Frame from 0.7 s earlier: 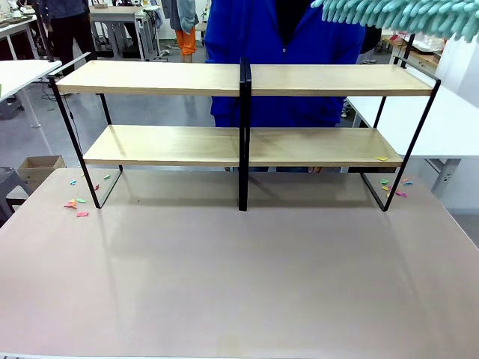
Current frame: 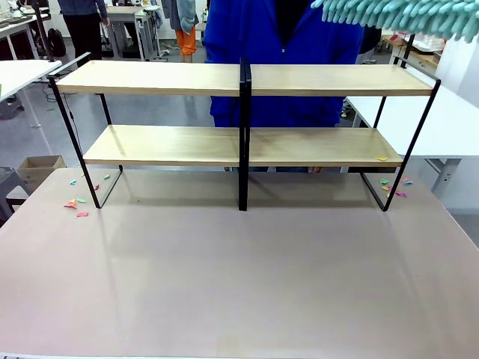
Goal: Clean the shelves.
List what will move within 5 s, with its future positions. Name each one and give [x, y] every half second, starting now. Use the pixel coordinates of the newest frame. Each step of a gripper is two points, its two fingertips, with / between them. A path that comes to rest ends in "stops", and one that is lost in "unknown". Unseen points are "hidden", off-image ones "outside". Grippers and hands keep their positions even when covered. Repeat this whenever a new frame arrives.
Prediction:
turquoise microfiber duster: [415, 12] [416, 21] [417, 30] [417, 39] [418, 49] [418, 58] [419, 67] [416, 75] [362, 194] [351, 242] [356, 263]
robot's left gripper: outside outside [11, 103]/outside [114, 184]/[108, 189] [123, 202]/[114, 217] [125, 200]/[116, 213] [125, 200]/[115, 213] [125, 200]/[115, 213] [125, 201]/[116, 214] [125, 200]/[116, 214] [121, 198]/[116, 219]
robot's right gripper: outside outside outside outside outside outside outside outside [454, 247]/[454, 244] [453, 263]/[453, 260] [445, 287]/[444, 283]

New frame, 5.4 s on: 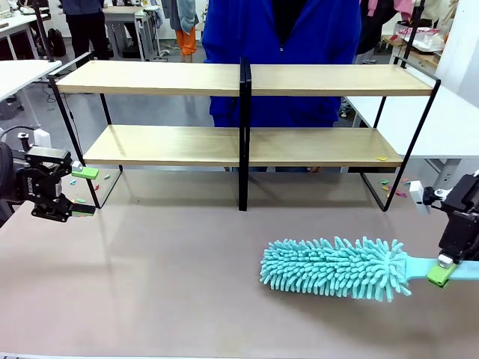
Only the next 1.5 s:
turquoise microfiber duster: [359, 269] [362, 277] [359, 285] [359, 285]
robot's right gripper: [441, 288]/[438, 284] [460, 281]/[443, 263] outside outside

